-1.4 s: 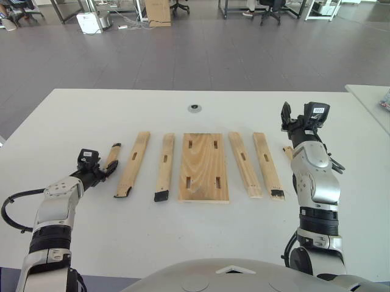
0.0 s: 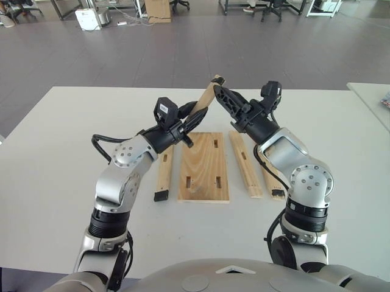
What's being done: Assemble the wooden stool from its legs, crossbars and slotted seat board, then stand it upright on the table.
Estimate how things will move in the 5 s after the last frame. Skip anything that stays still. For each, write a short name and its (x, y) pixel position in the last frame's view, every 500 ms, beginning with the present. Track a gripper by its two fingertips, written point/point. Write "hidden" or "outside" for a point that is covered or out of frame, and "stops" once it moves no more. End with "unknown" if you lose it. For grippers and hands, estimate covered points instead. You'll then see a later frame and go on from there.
short wooden crossbar: (204, 102) (224, 112) (243, 122) (257, 132) (252, 139) (250, 141) (255, 145) (255, 144) (256, 144) (261, 132) (272, 80)
plain wooden leg: (245, 164) (245, 164) (245, 164) (245, 164) (245, 164) (246, 164) (251, 167) (252, 167) (251, 167) (255, 159) (245, 110)
wooden leg with black band: (268, 165) (268, 165) (268, 165) (268, 165) (268, 165) (268, 165) (268, 165) (268, 165) (269, 165) (273, 165) (277, 164)
left gripper: (199, 102)/(208, 108) (191, 110)/(201, 116) (183, 118)/(195, 124) (178, 124)/(190, 131) (179, 124)/(191, 131) (181, 123)/(194, 131) (181, 118)/(194, 126) (179, 119)/(193, 127) (180, 119)/(194, 127) (178, 120)/(190, 127) (180, 104)/(188, 107)
right gripper: (214, 86)/(222, 87) (232, 95)/(239, 95) (249, 104)/(256, 104) (262, 113)/(268, 112) (255, 121)/(261, 121) (250, 124)/(256, 125) (256, 132)/(264, 132) (253, 143)/(269, 140) (248, 162)/(264, 160) (247, 163)/(263, 161) (243, 124)/(258, 123)

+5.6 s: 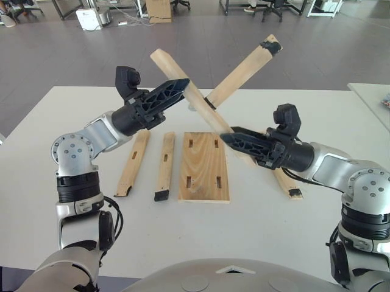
short wooden crossbar: (243, 72) (241, 82) (202, 104) (186, 130) (193, 148) (199, 159) (207, 162) (217, 162) (225, 163) (227, 168) (229, 182)
slotted wooden seat board: (204, 167) (204, 167) (204, 167) (204, 167) (204, 167) (206, 167) (210, 166) (214, 165) (217, 166) (213, 170) (208, 180)
plain wooden leg: (205, 109) (205, 120) (170, 125) (151, 138) (155, 150) (162, 158) (170, 158) (181, 156) (189, 158) (188, 171) (190, 195)
wooden leg with black band: (277, 164) (277, 164) (277, 164) (277, 164) (277, 164) (277, 164) (276, 164) (274, 163) (272, 161) (267, 158) (262, 154)
left gripper: (185, 81)/(190, 80) (195, 93)/(194, 91) (166, 103)/(169, 107) (152, 119)/(154, 132) (160, 133)/(160, 151) (167, 143)/(168, 162) (177, 146)/(176, 164) (190, 145)/(188, 162) (199, 149)/(196, 166) (200, 166)/(195, 185) (187, 166)/(187, 189)
right gripper: (219, 136)/(232, 127) (222, 145)/(232, 135) (235, 146)/(243, 138) (249, 141)/(257, 135) (254, 135)/(264, 130) (254, 132)/(264, 128) (248, 142)/(258, 136) (238, 157)/(249, 150) (229, 166)/(240, 158) (222, 159)/(232, 153) (217, 156)/(227, 149)

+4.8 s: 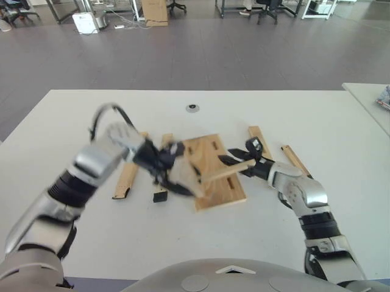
short wooden crossbar: (228, 171) (230, 194) (230, 204) (229, 203) (230, 203) (230, 204) (230, 204) (230, 204) (230, 204) (228, 204) (218, 208)
wooden leg with black-edged tip: (130, 165) (130, 164) (130, 163) (127, 160) (122, 153) stops
wooden leg with black tip: (164, 167) (153, 170) (149, 171) (146, 170) (147, 152) (199, 107) (219, 102) (248, 111) (272, 138) (274, 173) (266, 184)
slotted wooden seat board: (211, 172) (206, 190) (204, 198) (204, 198) (204, 198) (204, 198) (204, 198) (204, 198) (204, 198) (203, 198) (198, 201)
plain wooden leg: (187, 178) (194, 215) (197, 229) (196, 227) (196, 229) (196, 230) (196, 230) (196, 230) (196, 230) (193, 228) (178, 229)
wooden leg with black band: (265, 156) (259, 151) (256, 150) stops
left gripper: (200, 175)/(195, 195) (171, 157)/(178, 182) (154, 157)/(168, 177) (143, 164)/(156, 177) (139, 151)/(150, 160) (183, 115)/(191, 125) (200, 113)/(208, 123) (172, 138)/(180, 147) (155, 165)/(163, 174) (162, 178)/(169, 187) (162, 178)/(168, 186)
right gripper: (218, 156)/(227, 150) (216, 156)/(226, 149) (216, 156)/(226, 149) (217, 153)/(227, 147) (233, 138)/(243, 134) (245, 66)/(246, 83) (240, 64)/(236, 72) (256, 87)/(256, 83) (273, 127)/(271, 114) (277, 169)/(268, 151) (273, 185)/(263, 163)

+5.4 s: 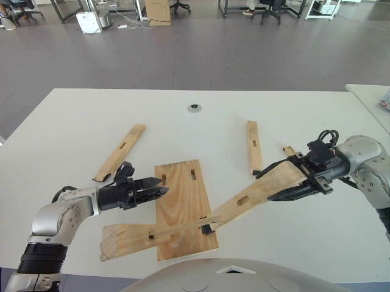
short wooden crossbar: (186, 227) (186, 227) (187, 224) (186, 220) (193, 217) (196, 216) (195, 216) (190, 218) (196, 216) (197, 220) (194, 214)
wooden leg with black tip: (253, 196) (249, 197) (246, 194) (240, 193) (241, 191) (241, 187) (238, 184) (233, 189) (242, 195) (239, 196) (235, 192)
plain wooden leg: (136, 239) (138, 239) (142, 237) (139, 235) (147, 235) (150, 235) (149, 234) (144, 236) (150, 237) (150, 244) (148, 237)
left gripper: (163, 180)/(169, 189) (161, 185)/(168, 194) (161, 190)/(170, 198) (164, 190)/(174, 198) (168, 188)/(179, 195) (170, 183)/(183, 187) (170, 177)/(185, 177) (170, 173)/(185, 173) (170, 173)/(186, 173) (170, 170)/(186, 170) (172, 157)/(188, 157)
right gripper: (267, 198)/(255, 176) (259, 201)/(248, 179) (253, 198)/(244, 177) (246, 200)/(237, 178) (247, 199)/(237, 177) (248, 193)/(236, 172) (245, 189)/(234, 168) (237, 197)/(226, 176) (246, 207)/(234, 183) (242, 201)/(232, 179) (239, 165)/(235, 139)

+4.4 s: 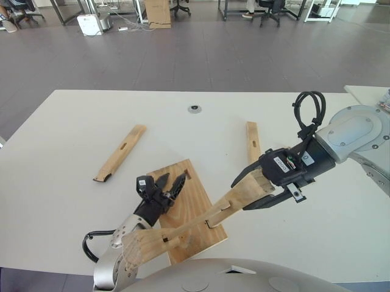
short wooden crossbar: (197, 221) (194, 216) (191, 210) (188, 205) (194, 194) (198, 187) (200, 182) (200, 179) (199, 178) (199, 179) (194, 184)
wooden leg with black tip: (240, 197) (236, 192) (231, 188) (227, 183) (226, 170) (226, 162) (227, 158) (225, 154) (222, 151) (224, 153) (222, 158)
slotted wooden seat board: (185, 210) (183, 207) (181, 204) (179, 201) (180, 194) (181, 190) (182, 188) (181, 186) (179, 185) stops
plain wooden leg: (151, 245) (148, 238) (146, 232) (143, 225) (156, 217) (164, 210) (169, 204) (170, 200) (170, 198) (169, 199) (163, 205)
left gripper: (169, 173)/(185, 173) (172, 159)/(187, 160) (174, 146)/(190, 146) (176, 133)/(192, 133) (172, 121)/(189, 121) (163, 119)/(181, 120) (152, 123)/(170, 124) (139, 136)/(158, 137) (128, 151)/(147, 153) (140, 143)/(159, 147) (138, 143)/(157, 146)
right gripper: (243, 209)/(231, 187) (240, 173)/(234, 147) (237, 136)/(238, 107) (234, 100)/(241, 67) (224, 136)/(232, 105) (214, 147)/(220, 133) (204, 140)/(207, 156) (223, 123)/(231, 132) (254, 93)/(275, 74) (214, 23)/(240, 18) (216, 109)/(234, 103)

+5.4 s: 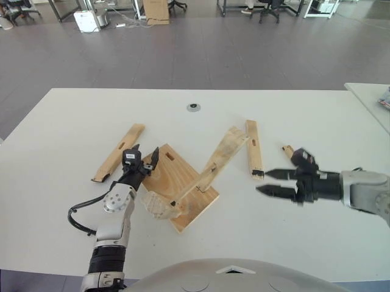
short wooden crossbar: (194, 184) (197, 179) (227, 147) (230, 141) (214, 134) (182, 129) (188, 126) stops
wooden leg with black tip: (222, 159) (218, 152) (219, 124) (213, 122) (203, 119) (207, 118) (214, 117) stops
slotted wooden seat board: (177, 186) (173, 186) (193, 183) (199, 185) (197, 182) (198, 182) (200, 180) stops
plain wooden leg: (162, 206) (174, 203) (246, 167) (256, 154) (229, 141) (155, 132) (160, 127) stops
short wooden crossbar: (300, 165) (300, 165) (300, 165) (299, 165) (298, 164) (300, 165) (300, 165) (300, 135) (301, 86) (301, 37) (256, 38)
left gripper: (140, 144)/(158, 147) (138, 144)/(144, 160) (145, 160)/(144, 182) (137, 155)/(136, 176) (174, 157)/(172, 177) (168, 171)/(172, 190) (136, 144)/(148, 146) (127, 105)/(142, 101) (134, 59)/(149, 55) (142, 12)/(156, 9) (189, 7)/(201, 5)
right gripper: (256, 188)/(264, 173) (227, 189)/(239, 172) (241, 170)/(249, 150) (258, 176)/(270, 156) (224, 191)/(236, 172) (234, 177)/(247, 164) (283, 157)/(303, 154) (301, 125)/(323, 125) (298, 85)/(318, 82) (295, 44)/(313, 39) (252, 48)/(267, 40)

